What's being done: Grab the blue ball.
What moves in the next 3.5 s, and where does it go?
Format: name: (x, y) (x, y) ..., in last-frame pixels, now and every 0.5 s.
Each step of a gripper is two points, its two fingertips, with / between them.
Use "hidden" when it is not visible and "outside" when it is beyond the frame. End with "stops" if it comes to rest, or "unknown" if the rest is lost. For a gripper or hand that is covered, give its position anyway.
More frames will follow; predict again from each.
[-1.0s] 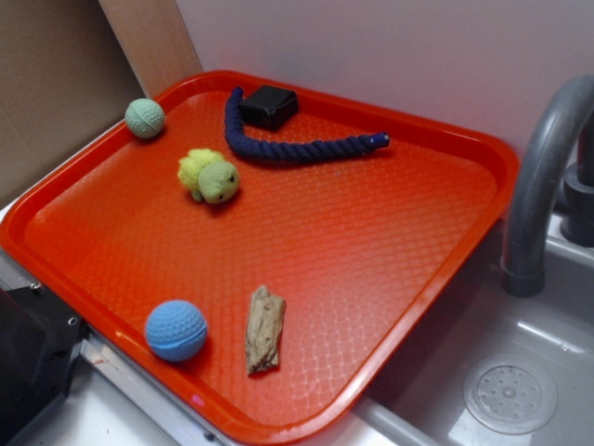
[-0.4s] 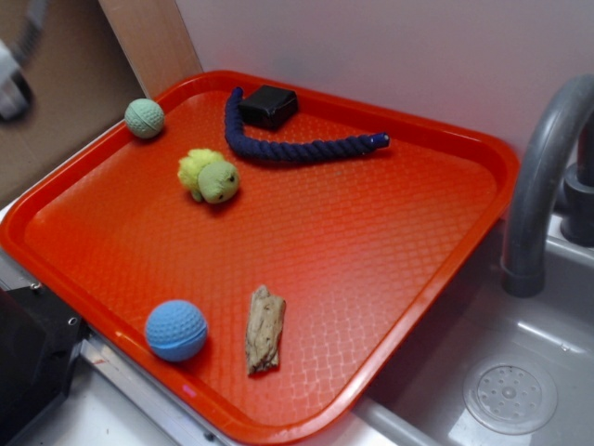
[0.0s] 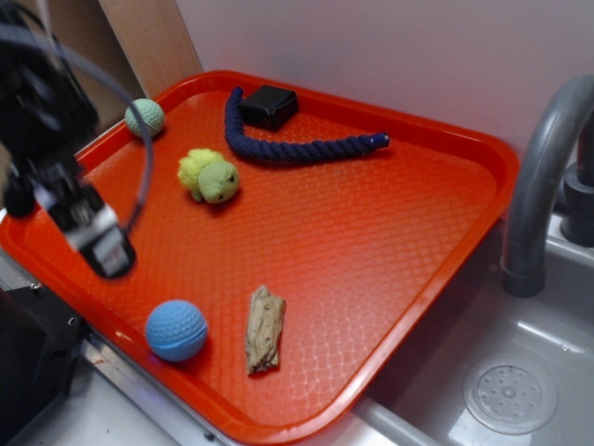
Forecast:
blue ball: (176, 331) (187, 342) (187, 331) (195, 301) (189, 331) (178, 332) (169, 322) (161, 306)
black robot gripper: (119, 271)/(96, 206) (161, 375)/(149, 302) (160, 365)/(152, 303) (111, 188)/(88, 136) (95, 165)/(81, 107) (136, 285)/(137, 220) (164, 368)/(163, 292) (163, 350)/(159, 282)

